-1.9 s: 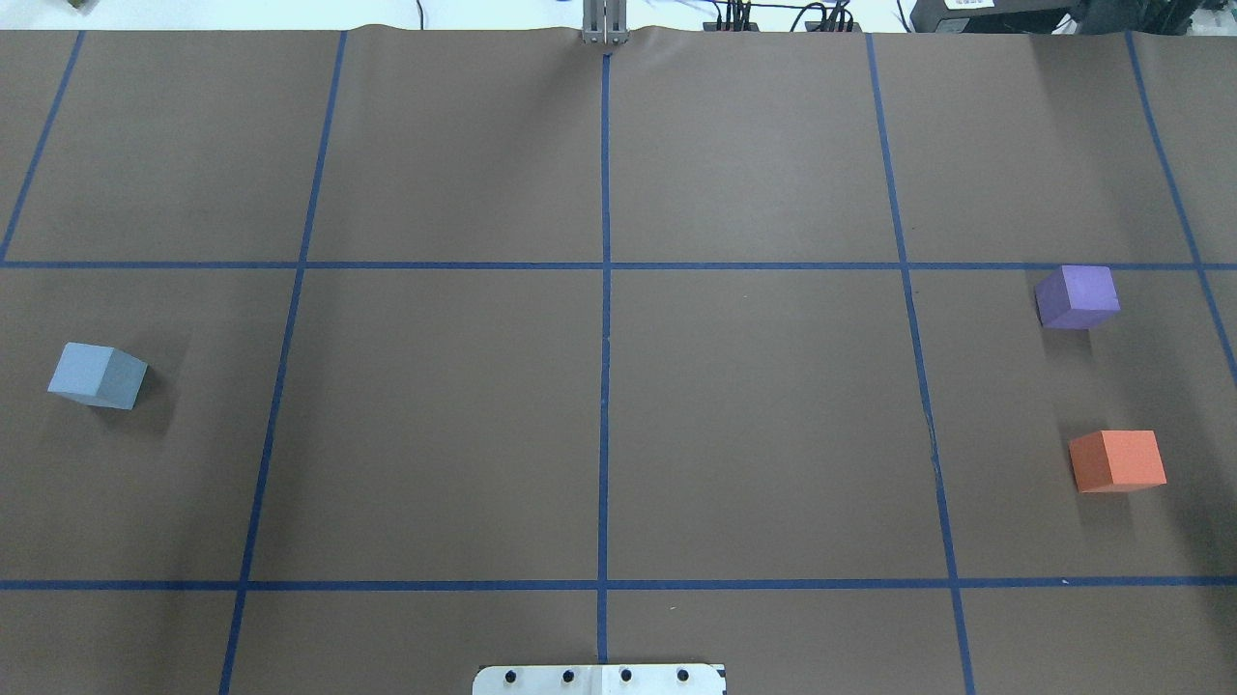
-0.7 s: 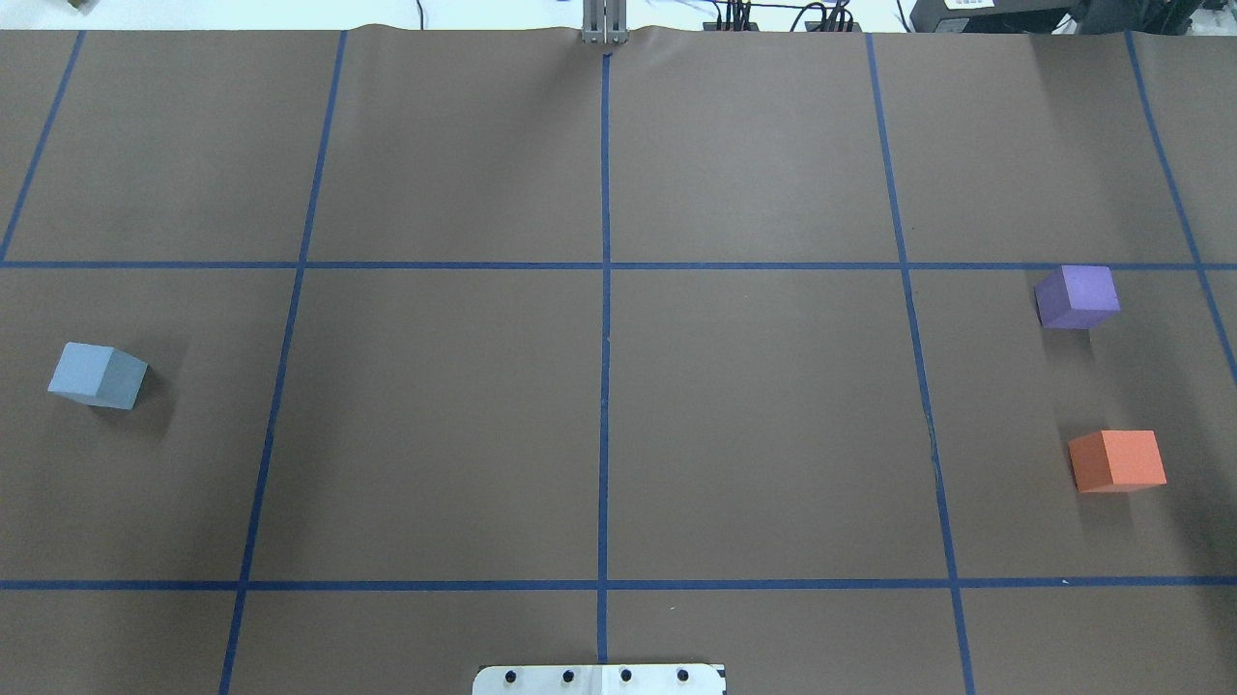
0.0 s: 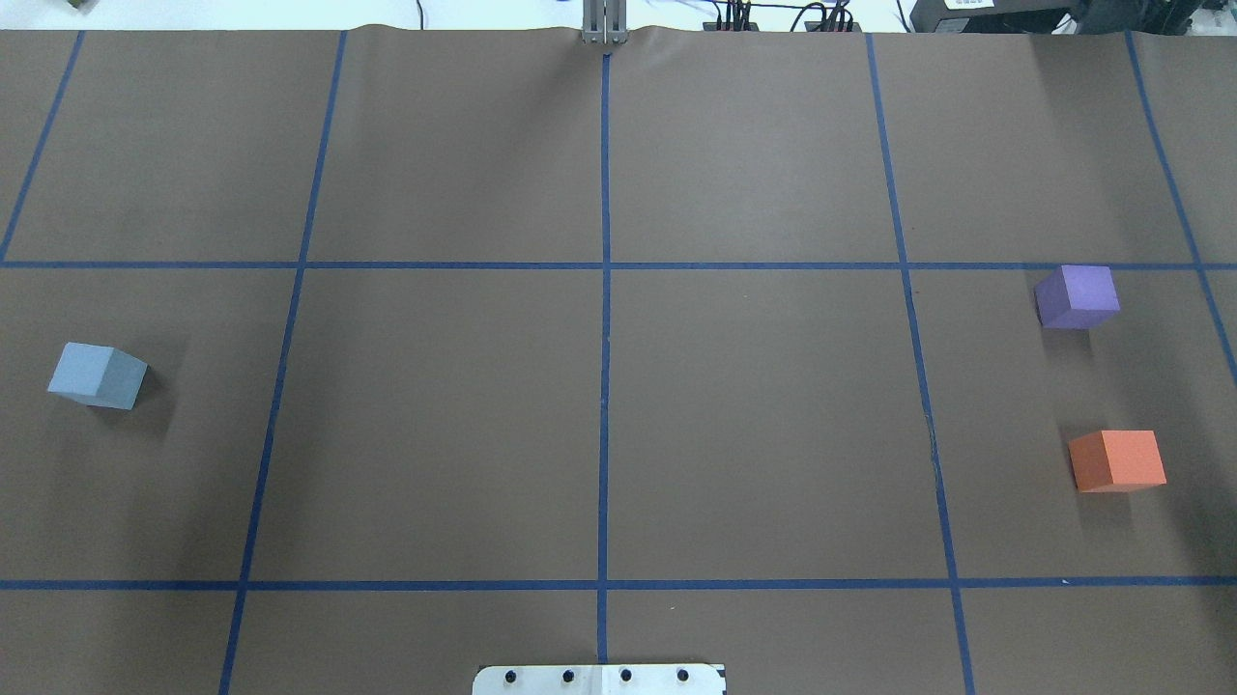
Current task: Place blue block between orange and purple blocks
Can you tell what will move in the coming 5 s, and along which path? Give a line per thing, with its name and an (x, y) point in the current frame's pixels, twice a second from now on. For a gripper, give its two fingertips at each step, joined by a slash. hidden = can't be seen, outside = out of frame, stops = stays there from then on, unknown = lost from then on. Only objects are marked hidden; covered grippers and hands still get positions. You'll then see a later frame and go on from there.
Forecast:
light blue block: (99, 376) (99, 376) (99, 376) (99, 376) (101, 376) (132, 368) (281, 364) (497, 365) (607, 363) stops
robot's left gripper: outside outside (23, 352)/(81, 364) (57, 373)/(120, 383) (72, 390)/(129, 400) (94, 386)/(137, 392) (241, 372)/(286, 373) (492, 381)/(536, 378) (584, 379)/(626, 378) (569, 367)/(639, 366) (445, 322)/(524, 332)
robot's right gripper: outside outside outside outside outside outside outside outside outside outside (1202, 269)/outside

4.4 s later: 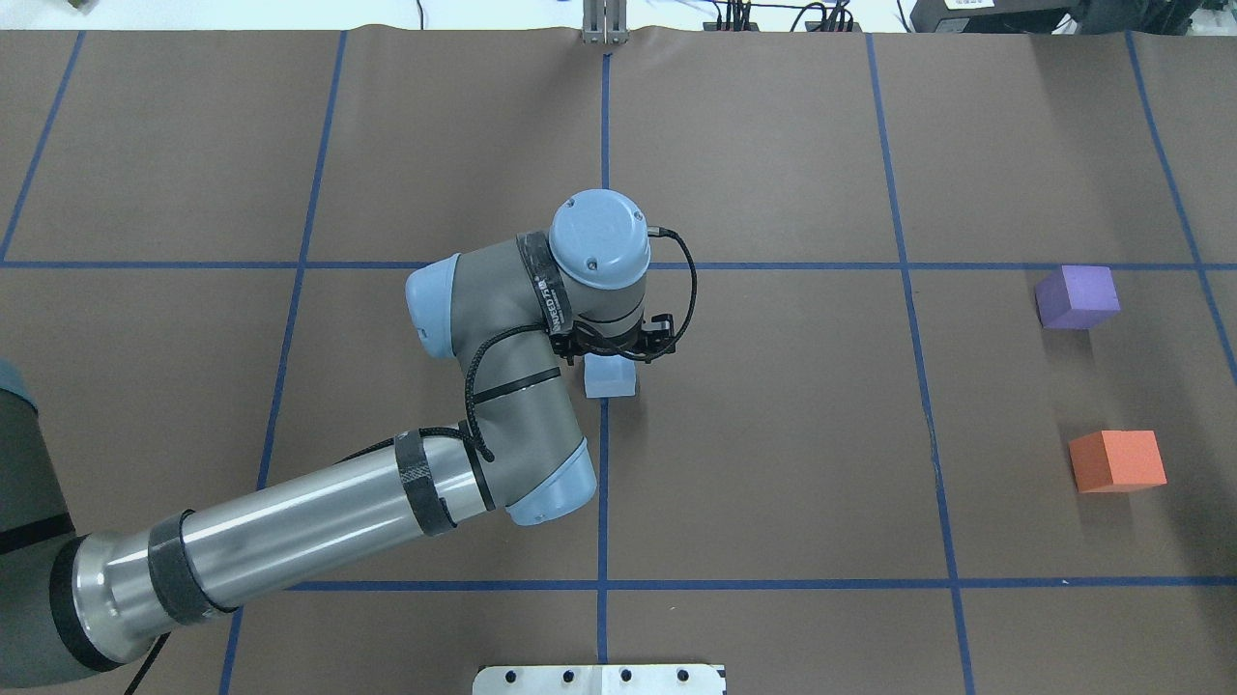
light blue block: (609, 365) (609, 365) (609, 365) (609, 365) (609, 365) (609, 365) (609, 365) (609, 365) (609, 365) (609, 360) (732, 312)
robot's left gripper: (570, 372)/(638, 371) (486, 330)/(563, 336) (199, 272)/(282, 300) outside outside outside outside outside outside outside outside
robot's right gripper: outside (1231, 280)/outside (1055, 237)/(1118, 234) (864, 254)/(934, 257) (689, 305)/(770, 302) (568, 348)/(647, 343) (572, 369)/(647, 362) (576, 371)/(648, 365) (576, 380)/(640, 374) (585, 370)/(630, 366) (699, 327)/(745, 320)

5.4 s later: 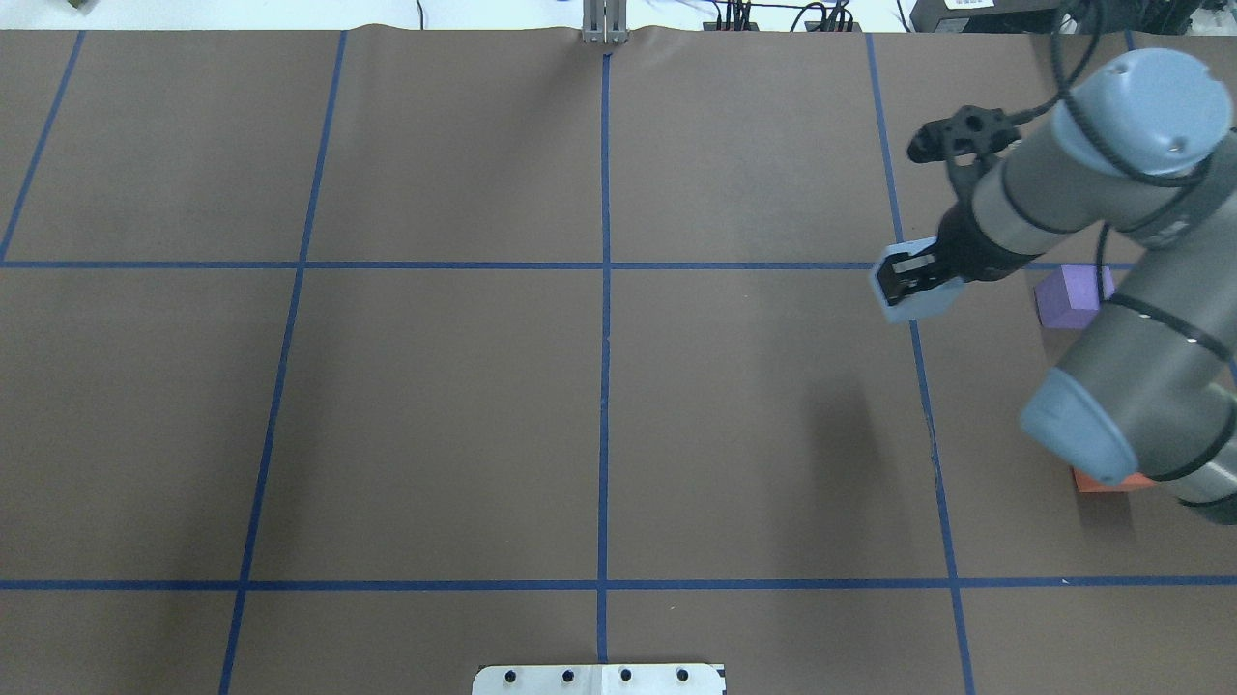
light blue block: (918, 280) (1034, 287) (1113, 316) (1112, 358) (1103, 369) stops
robot's right gripper: (871, 301)/(916, 290) (1081, 313)/(1123, 305) (1100, 342)/(1141, 343) (1071, 371)/(1113, 371) (1059, 384)/(1113, 382) (1069, 373)/(1136, 369) (1203, 340)/outside outside outside stops

